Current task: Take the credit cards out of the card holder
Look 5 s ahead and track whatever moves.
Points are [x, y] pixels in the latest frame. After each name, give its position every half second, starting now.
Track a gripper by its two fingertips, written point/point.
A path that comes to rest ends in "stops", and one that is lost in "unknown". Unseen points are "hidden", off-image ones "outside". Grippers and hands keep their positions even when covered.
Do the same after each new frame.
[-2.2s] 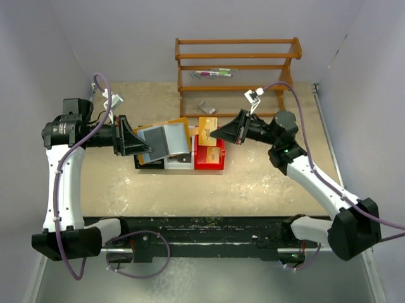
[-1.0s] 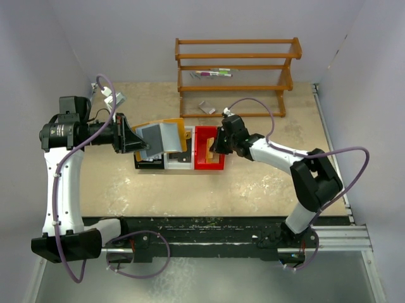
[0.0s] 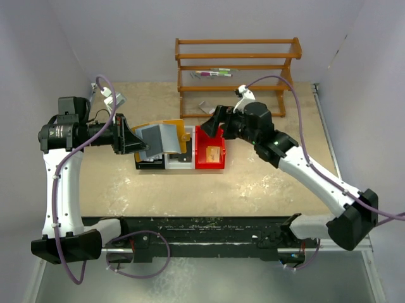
orange card holder: [159, 140] [160, 140] [160, 140] [161, 141] [164, 143] [171, 141] [170, 141] [170, 142] [170, 142] [167, 141] [160, 136]
robot's left gripper: [149, 144]/[150, 145] [150, 145]/[150, 146] [150, 146]/[151, 147] [150, 146]/[151, 147] [152, 146]/[152, 149] [152, 147]/[152, 148] [152, 145]/[152, 148] [152, 146]/[152, 147] [152, 147]/[152, 147] [150, 144]/[150, 144] [142, 140]/[142, 140]
robot's right gripper: [202, 125]/[219, 125] [173, 141]/[180, 132] [155, 151]/[163, 143] [161, 145]/[162, 145] [166, 146]/[166, 146] [172, 145]/[172, 145] [172, 145]/[172, 145] [172, 148]/[172, 147] [171, 149]/[171, 148] [169, 149]/[172, 142] [159, 138]/[174, 131]

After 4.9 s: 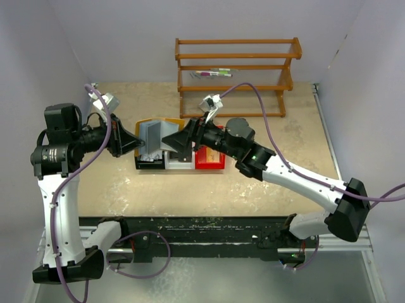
orange card holder: [161, 136] [158, 135] [161, 135] [164, 136] [166, 136] [167, 136] [167, 136] [167, 137] [166, 138] [163, 143] [162, 146]
silver credit card: [149, 137] [147, 135] [151, 135] [154, 136] [157, 136] [158, 136] [159, 137] [159, 138] [159, 139] [157, 143] [156, 145]
robot's left gripper: [143, 140]/[144, 141] [140, 139]/[141, 140] [142, 140]/[143, 141] [151, 141]/[151, 141] [149, 138]/[150, 138] [150, 138]/[150, 139] [151, 139]/[151, 140] [151, 139]/[151, 140] [151, 140]/[151, 140] stops
robot's right gripper: [163, 138]/[176, 132] [157, 139]/[173, 131] [161, 143]/[175, 136] [190, 131]/[199, 126] [193, 121]/[198, 117] [173, 132]/[175, 130] [170, 137]/[171, 134] [168, 137]/[168, 137] [170, 140]/[170, 140] [167, 144]/[167, 144] [168, 146]/[168, 146]

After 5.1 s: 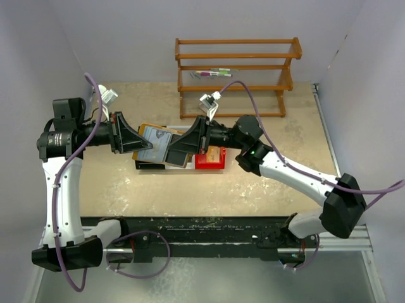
orange card holder: [162, 146] [161, 141] [161, 140] [162, 142] [162, 142] [161, 140] [160, 140] [155, 143] [153, 147] stops
robot's right gripper: [169, 146]/[169, 146] [169, 147]/[169, 143] [164, 144]/[164, 143] [166, 145]/[166, 145] [172, 146]/[172, 146] [167, 141]/[167, 139] [164, 140]/[164, 139] [158, 143]/[158, 143] [160, 146]/[160, 146] [165, 147]/[165, 147] [167, 147]/[166, 145]

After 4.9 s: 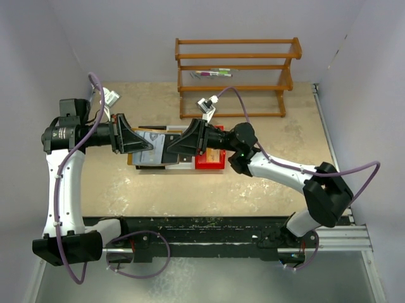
orange card holder: [154, 147] [154, 145] [157, 148] [160, 149] [148, 141] [135, 128] [135, 127] [142, 131] [145, 130] [150, 119] [154, 119]
silver credit card: [153, 147] [152, 146] [155, 148] [162, 150] [179, 140] [169, 137] [156, 146] [151, 151] stops
robot's left gripper: [153, 144]/[153, 145] [152, 142]/[152, 142] [152, 142]/[152, 143] [152, 143]/[152, 144] [146, 136]/[147, 136] [125, 121]/[126, 122] [127, 121]/[128, 122] [135, 125]/[136, 125] [136, 126]/[137, 126] [140, 111]/[140, 112] [143, 113]/[144, 113]
robot's right gripper: [168, 148]/[167, 146] [161, 146]/[160, 145] [163, 147]/[163, 147] [170, 149]/[170, 149] [184, 142]/[184, 142] [179, 135]/[179, 135] [155, 143]/[155, 143] [152, 146]/[152, 146] [146, 139]/[158, 139] [170, 160]/[177, 154] [171, 134]/[174, 127]

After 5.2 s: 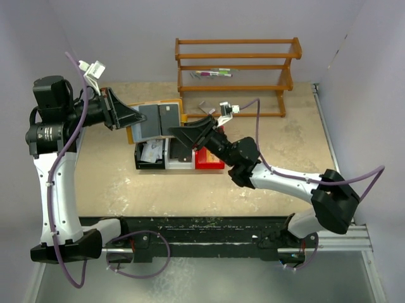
orange card holder: [156, 121] [161, 129] [156, 150] [147, 158] [152, 152] [154, 141] [156, 148] [160, 147] [163, 156] [164, 152] [159, 133]
robot's left gripper: [144, 115]/[145, 115] [140, 122]/[150, 130] [142, 129]/[150, 140] [148, 138]/[151, 144] [150, 138]/[151, 139] [150, 126]/[150, 126] [150, 131]/[152, 134] [150, 141]/[153, 145] [152, 149]/[154, 152] [156, 146]/[156, 146] [148, 122]/[148, 122]
robot's right gripper: [169, 127]/[170, 125] [173, 130]/[173, 130] [170, 144]/[170, 144] [158, 151]/[158, 151] [167, 151]/[169, 144] [169, 144]/[167, 138] [164, 140]/[164, 140] [165, 141]/[165, 141] [162, 153]/[162, 153] [168, 135]/[173, 129] [168, 128]/[173, 124]

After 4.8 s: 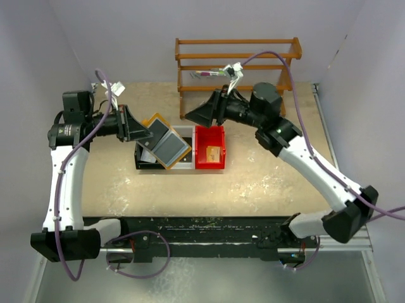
orange card holder: [163, 141] [156, 126] [158, 126] [159, 126] [160, 128] [160, 130] stops
robot's left gripper: [153, 132]/[153, 132] [146, 118]/[146, 118] [150, 119]/[150, 119] [149, 120]/[149, 120] [150, 123]/[150, 123] stops
robot's right gripper: [185, 115]/[193, 110] [156, 137]/[161, 137] [153, 131]/[154, 131] [153, 128]/[153, 128] [155, 131]/[155, 131] [158, 134]/[158, 134] [163, 131]/[163, 131] [162, 127]/[162, 127] [164, 130]/[164, 130] [169, 132]/[169, 132] [162, 127]/[162, 127]

